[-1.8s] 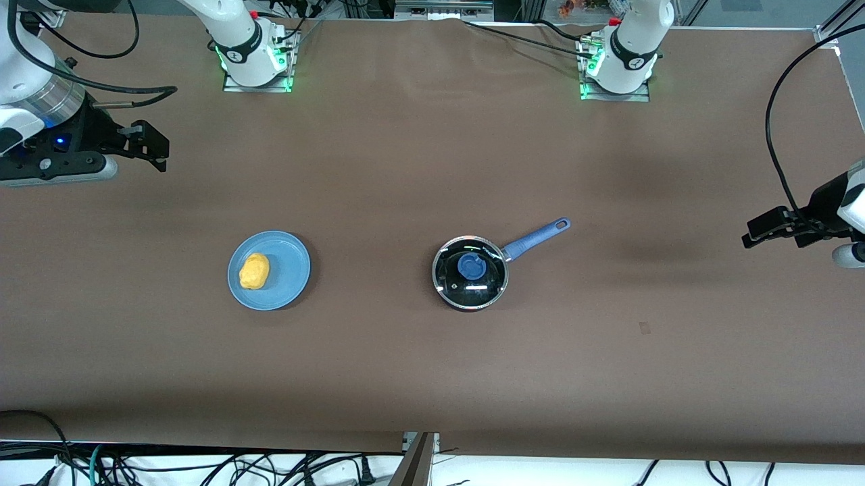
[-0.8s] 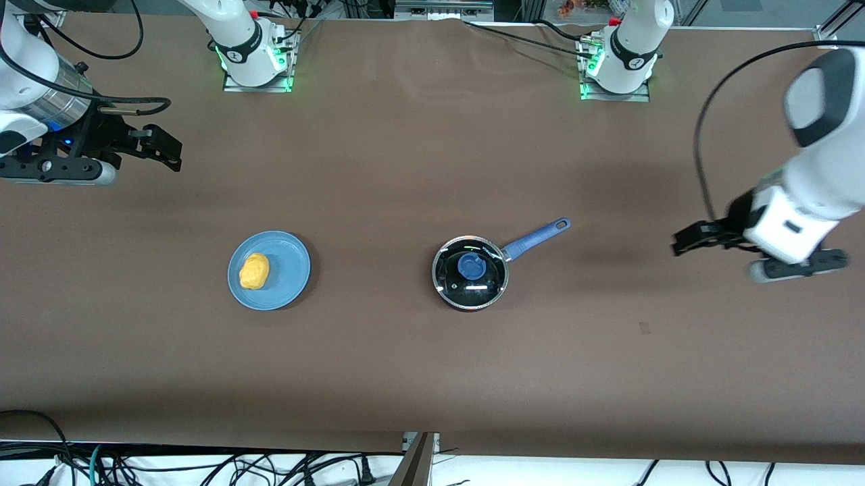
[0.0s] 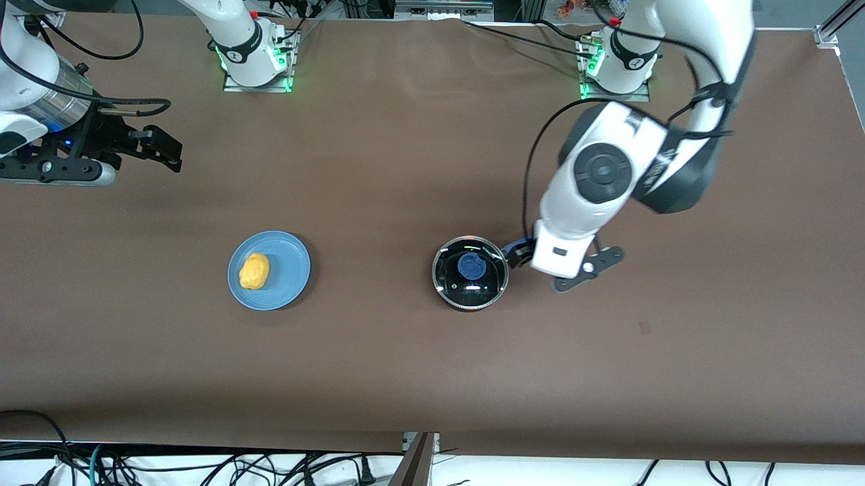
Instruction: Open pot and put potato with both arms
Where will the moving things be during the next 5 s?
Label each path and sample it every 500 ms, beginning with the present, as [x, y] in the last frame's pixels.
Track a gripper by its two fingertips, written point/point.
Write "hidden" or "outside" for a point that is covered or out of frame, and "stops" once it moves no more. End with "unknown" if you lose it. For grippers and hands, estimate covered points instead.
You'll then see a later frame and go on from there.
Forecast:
yellow potato: [254, 271] [254, 271] [254, 271] [254, 271] [254, 271] [254, 271] [254, 271] [254, 271] [255, 271] [265, 271] [301, 264]
glass lid with blue knob: [470, 273] [470, 273] [470, 273] [470, 273] [470, 273] [470, 273] [470, 273] [470, 273] [471, 275] [486, 284] [532, 292]
robot's left gripper: [520, 262]/[559, 242] [475, 276]/[508, 252] [458, 271]/[489, 248] [452, 274]/[483, 251] [452, 277]/[482, 254] [454, 277]/[482, 256] [458, 276]/[478, 260] [459, 275]/[476, 262] [460, 275]/[476, 263] [472, 288]/[488, 276] [514, 294]/[532, 283]
robot's right gripper: [122, 165]/[176, 167] [138, 185]/[189, 186] [155, 201]/[204, 203] [167, 212]/[214, 213] [179, 241]/[224, 243] [210, 274]/[251, 275] [233, 280]/[269, 283] [233, 272]/[267, 276] [242, 272]/[265, 275] [247, 273]/[269, 278] [285, 263]/[306, 271]

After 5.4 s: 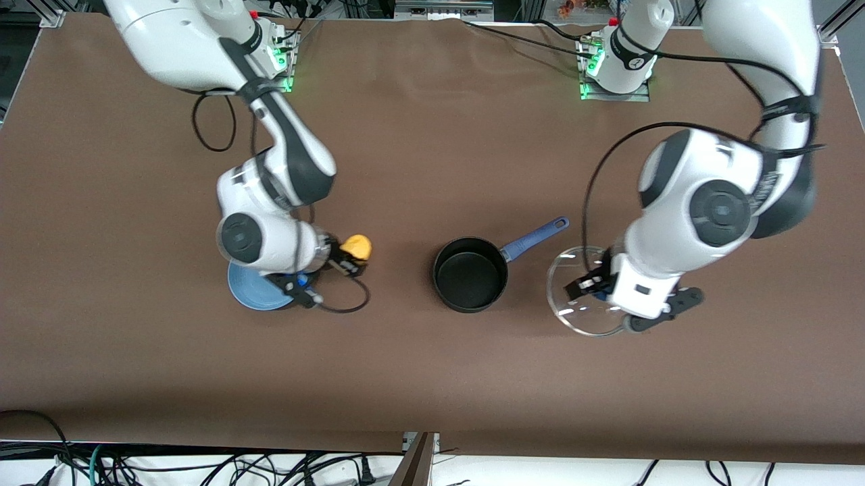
yellow potato: [353, 252] [430, 250] [456, 267] [468, 289] [481, 288] stops
glass lid with blue knob: [591, 290] [650, 287] [664, 293] [662, 288] [655, 274] [652, 264] [649, 255] [642, 250] stops
robot's left gripper: [582, 289]/[603, 279] [640, 282]/[663, 278] [665, 294]/[686, 293] [652, 285]/[673, 284] [646, 270]/[666, 269] [652, 259]/[672, 259] [645, 249]/[664, 249] [636, 243]/[654, 243] [631, 243]/[658, 244] [631, 243]/[666, 245] [640, 252]/[677, 253]
robot's right gripper: [342, 249]/[362, 263] [421, 244]/[437, 261] [448, 248]/[463, 268] [431, 254]/[450, 283] [349, 264]/[377, 291] [245, 251]/[283, 267] [186, 223]/[228, 232] [153, 199]/[199, 203] [133, 181]/[182, 184] [124, 181]/[175, 182] [120, 181]/[171, 182]

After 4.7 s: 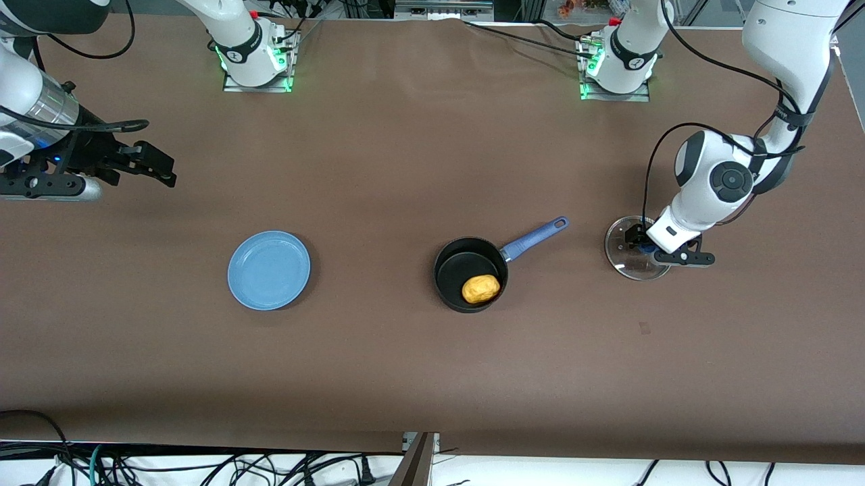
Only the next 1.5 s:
robot's left gripper: [633, 245]/[669, 247] [650, 254]/[689, 255] [670, 252]/[714, 250] [706, 233]/[756, 229]

